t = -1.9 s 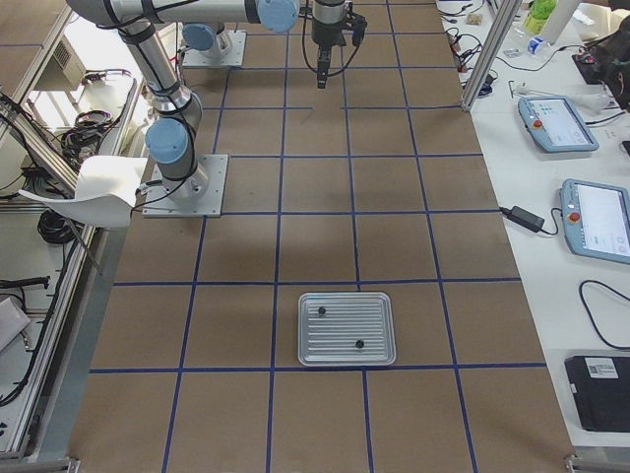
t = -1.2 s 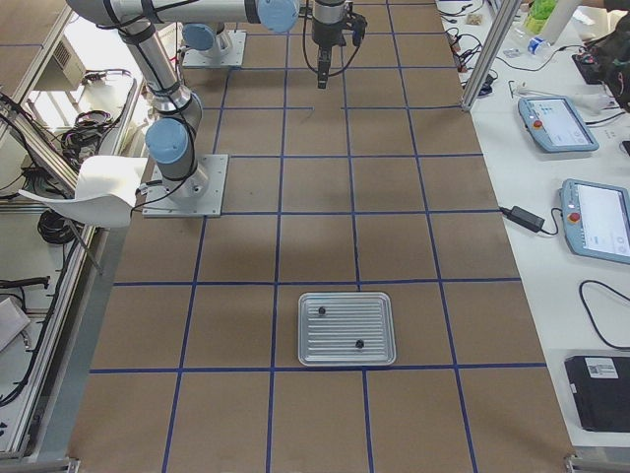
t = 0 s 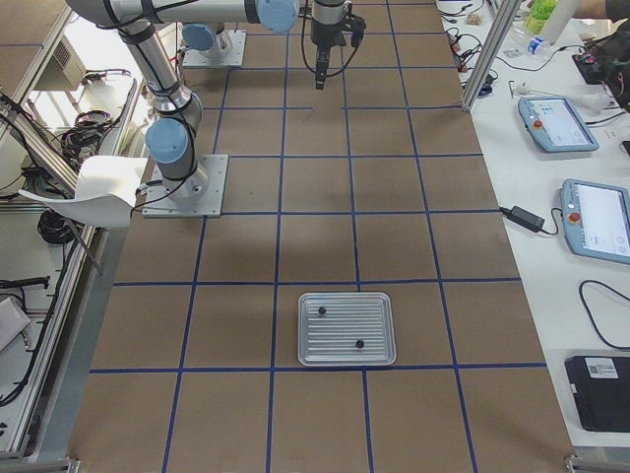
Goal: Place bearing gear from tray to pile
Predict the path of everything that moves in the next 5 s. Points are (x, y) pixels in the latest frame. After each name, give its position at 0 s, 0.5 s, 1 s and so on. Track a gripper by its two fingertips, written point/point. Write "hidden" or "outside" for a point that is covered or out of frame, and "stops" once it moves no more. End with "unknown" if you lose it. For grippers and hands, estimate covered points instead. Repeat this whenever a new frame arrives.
robot's right gripper: (322, 68)/(319, 88) (322, 69)/(319, 89) (320, 74)/(318, 94) (325, 92)/(321, 113) (331, 127)/(330, 151) (341, 187)/(346, 213) (350, 233)/(359, 261) (346, 266)/(356, 295) (350, 299)/(360, 331) (355, 311)/(365, 341) (361, 328)/(366, 344)

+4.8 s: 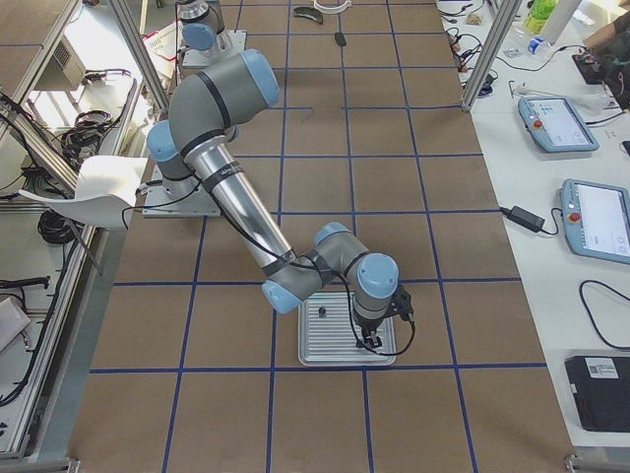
small black bearing gear: (360, 344) (360, 344) hidden hidden hidden hidden (372, 295) (372, 216) (372, 138) (360, 112) (345, 101)
robot's right gripper: (360, 324)/(367, 344) (360, 330)/(365, 345) (361, 333)/(366, 348) (360, 335)/(365, 349) (355, 340)/(358, 350) (351, 337)/(353, 345) (367, 287)/(370, 294) (379, 193)/(381, 199) (374, 128)/(374, 134) (356, 92)/(355, 97) (333, 87)/(333, 91)

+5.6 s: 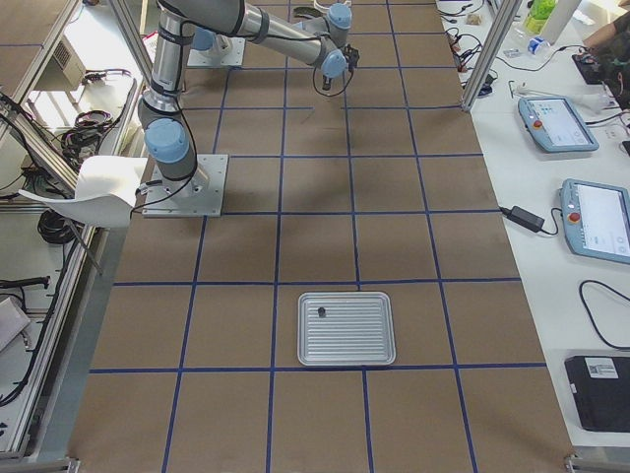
small black bearing gear: (326, 89) (325, 91) (325, 94) hidden hidden (325, 94) (325, 94) (329, 90) (334, 78) (337, 50) (329, 39)
robot's left gripper: outside outside outside/(329, 10) (319, 38)/(322, 48) (321, 62)/(324, 75) (324, 81)/(327, 94) (323, 89)/(325, 101) (326, 94)/(327, 98) (336, 76)/(336, 80) (336, 46)/(336, 49) (326, 26)/(326, 29)
robot's right gripper: (325, 84)/(324, 89) (335, 74)/(333, 91) (355, 91)/(352, 110) (362, 127)/(364, 148) (353, 184)/(360, 209) (338, 240)/(346, 269) (329, 274)/(336, 305) (327, 293)/(334, 320) (325, 298)/(331, 322) (325, 302)/(328, 319) (323, 303)/(327, 319)

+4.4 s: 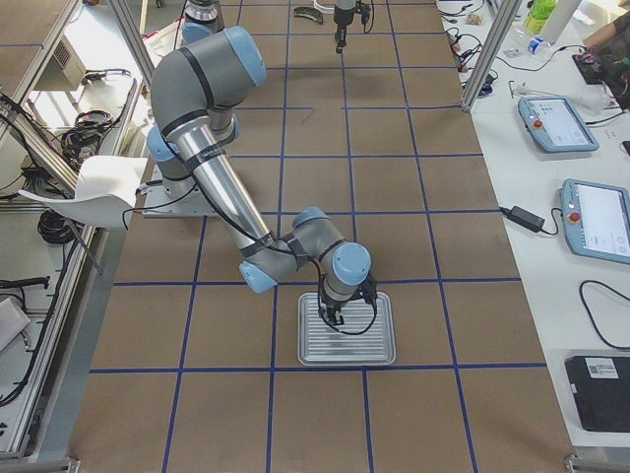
small black bearing gear: (339, 52) (331, 41) (323, 31) (320, 32) (319, 36) (319, 36) (319, 36) hidden hidden hidden hidden
small black bearing gear: (322, 311) (322, 311) (322, 311) hidden hidden (345, 275) (349, 212) (345, 161) (336, 125) (327, 96) (321, 95)
robot's left gripper: (337, 51)/(338, 54) (329, 28)/(328, 32) (321, 26)/(321, 29) (320, 22)/(320, 30) (323, 19)/(324, 31) (329, 24)/(332, 36) (335, 9)/(339, 22) outside outside outside outside
robot's right gripper: (325, 302)/(329, 318) (324, 303)/(327, 319) (323, 304)/(326, 318) (323, 307)/(325, 315) (321, 307)/(323, 314) (333, 274)/(335, 281) (347, 199)/(348, 206) (348, 144)/(348, 150) (344, 109)/(343, 114) (327, 88)/(326, 93) (319, 85)/(318, 90)

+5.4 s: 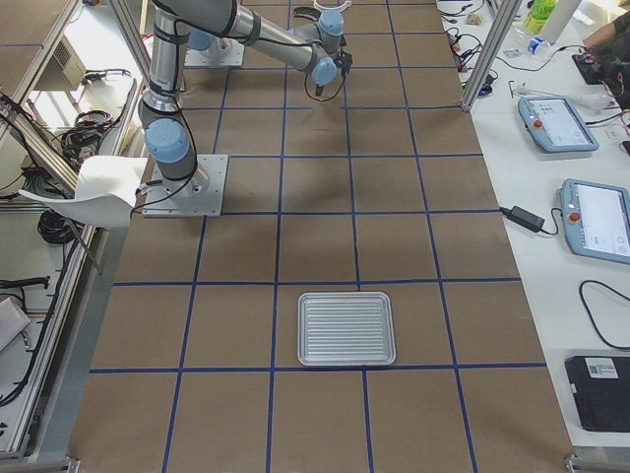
robot's left gripper: outside (325, 11)/(326, 24) (324, 46)/(327, 59) (320, 73)/(323, 88) (317, 86)/(319, 99) (319, 92)/(320, 97) (326, 79)/(327, 83) (326, 45)/(326, 48) (321, 24)/(321, 27) (319, 23)/(319, 26) (319, 17)/(319, 25)
robot's right gripper: (319, 85)/(318, 92) (341, 78)/(337, 96) (359, 91)/(354, 110) (351, 95)/(346, 115) (344, 84)/(338, 104) (341, 81)/(337, 101) (338, 75)/(335, 95) stops

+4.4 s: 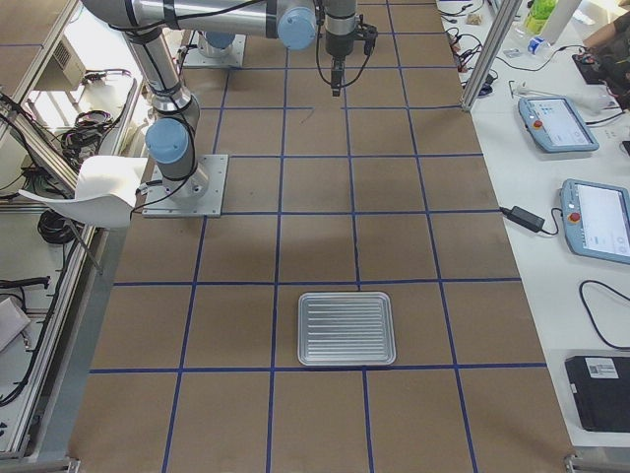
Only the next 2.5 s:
robot's left gripper: (319, 23)/(319, 26) (319, 20)/(319, 26) (323, 9)/(322, 21) outside/(327, 3) outside outside

